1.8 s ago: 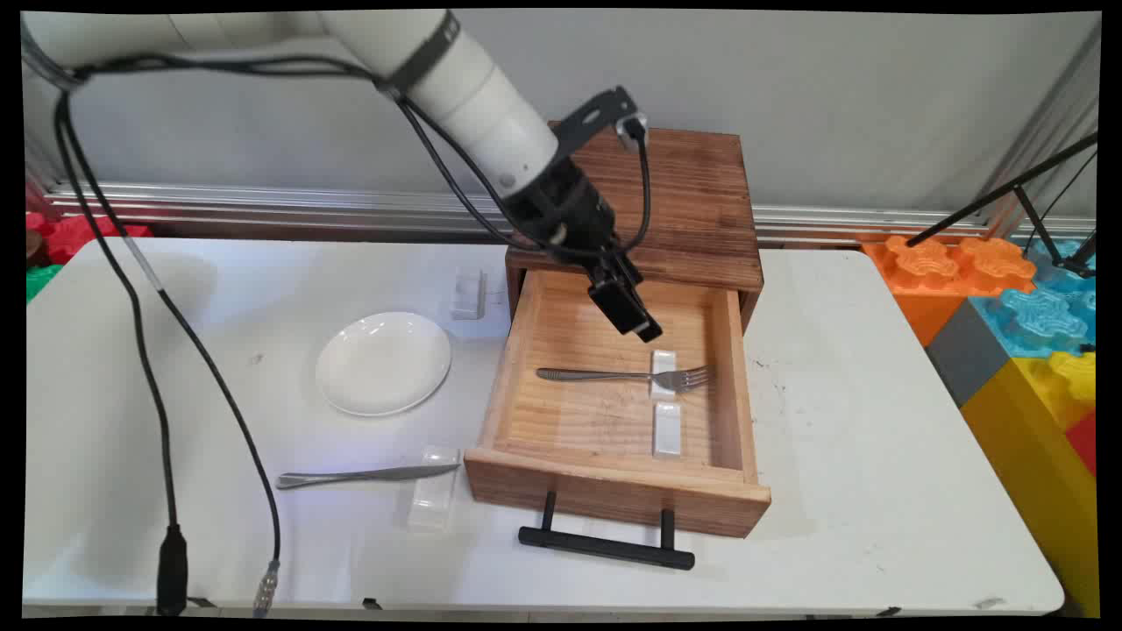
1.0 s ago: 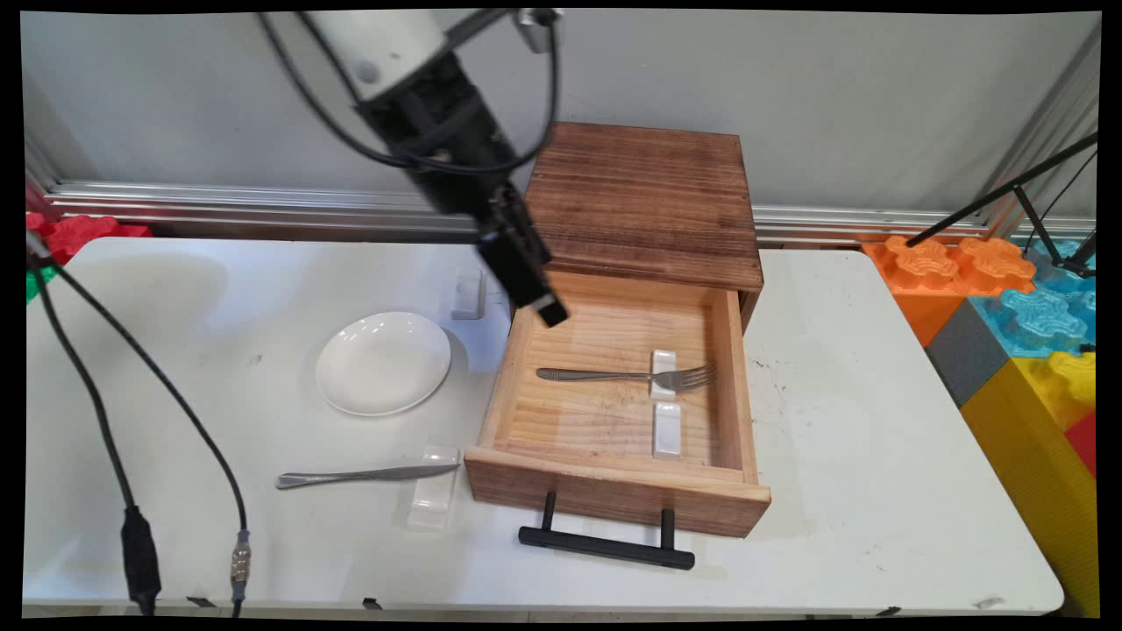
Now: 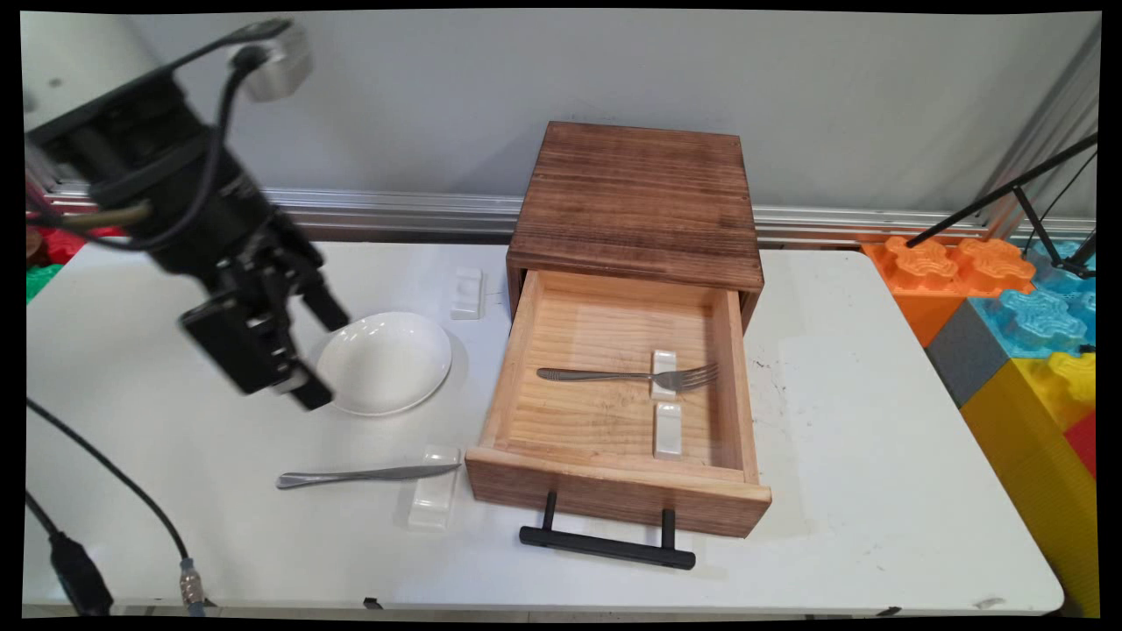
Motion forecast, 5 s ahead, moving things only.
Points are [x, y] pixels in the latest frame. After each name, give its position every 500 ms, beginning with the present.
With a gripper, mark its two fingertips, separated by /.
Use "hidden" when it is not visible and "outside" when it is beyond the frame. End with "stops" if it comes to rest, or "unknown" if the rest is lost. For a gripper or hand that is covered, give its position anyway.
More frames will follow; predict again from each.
black robot gripper: [323, 400]/[340, 323] [269, 429]/[290, 349] [214, 458]/[241, 375] [213, 471]/[239, 389] [248, 472]/[269, 394] [279, 475]/[296, 401] [290, 487]/[310, 414] [304, 492]/[326, 421] [317, 494]/[341, 425] [331, 497]/[354, 429] [346, 501]/[365, 435]

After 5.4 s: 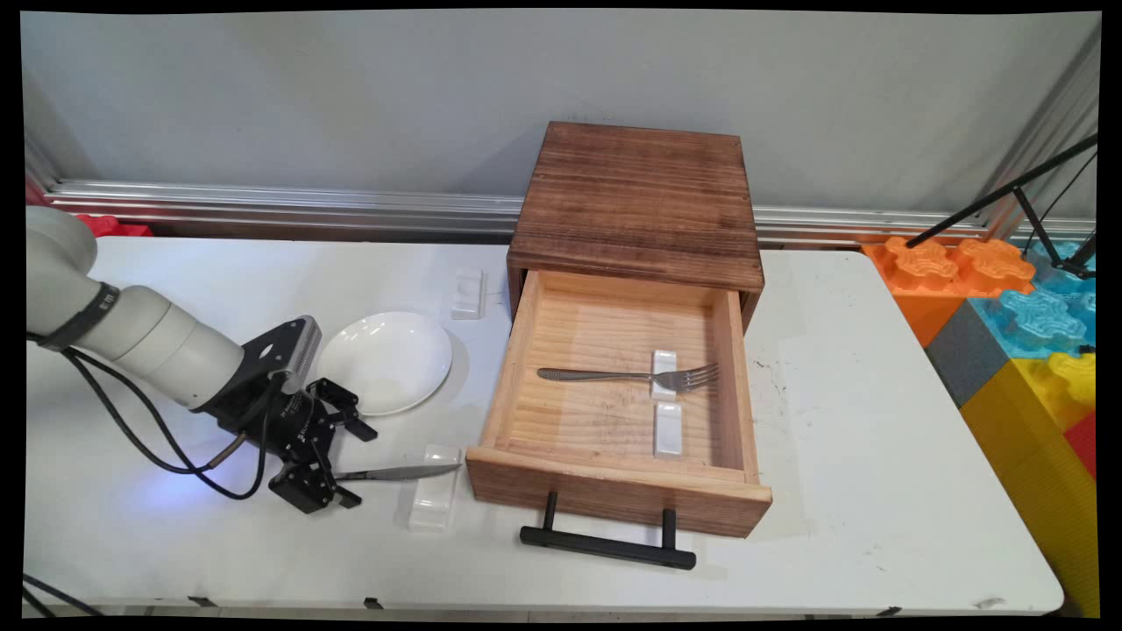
metal table knife: [366, 475] [366, 475] [366, 475] [366, 473] [363, 466] [351, 433] [370, 392] [410, 363] [471, 351] [531, 351] [586, 356]
black robot gripper: [359, 501]/[375, 435] [364, 500]/[378, 440] [367, 489]/[375, 458] [367, 480]/[371, 469] [363, 473]/[368, 461] [351, 440]/[357, 428] [372, 400]/[377, 387] [412, 372]/[416, 358] [472, 361]/[475, 347] [533, 361]/[533, 347] [587, 365]/[587, 351]

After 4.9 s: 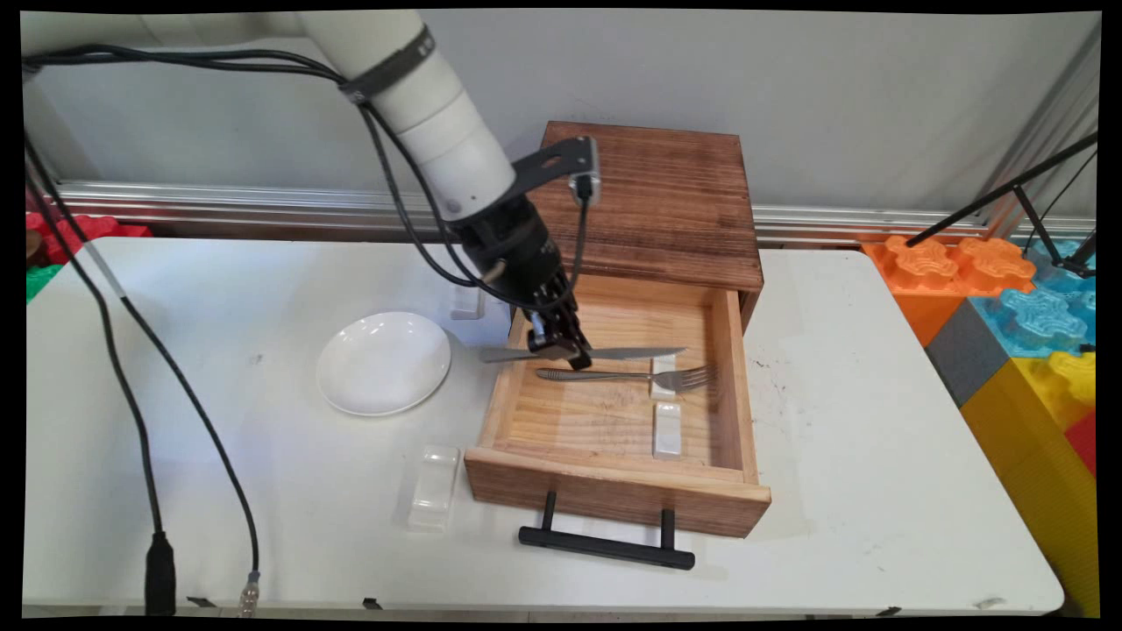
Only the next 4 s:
metal table knife: [582, 354] [608, 372] [613, 386] [617, 400] [616, 411] [614, 417] [614, 422] [614, 426] [612, 431]
black robot gripper: [584, 363]/[584, 349] [610, 381]/[610, 367] [615, 395]/[615, 382] [618, 409]/[618, 396] [617, 420]/[617, 408] [615, 426]/[615, 414] [614, 430]/[614, 418] [615, 436]/[616, 418] [615, 443]/[617, 412]

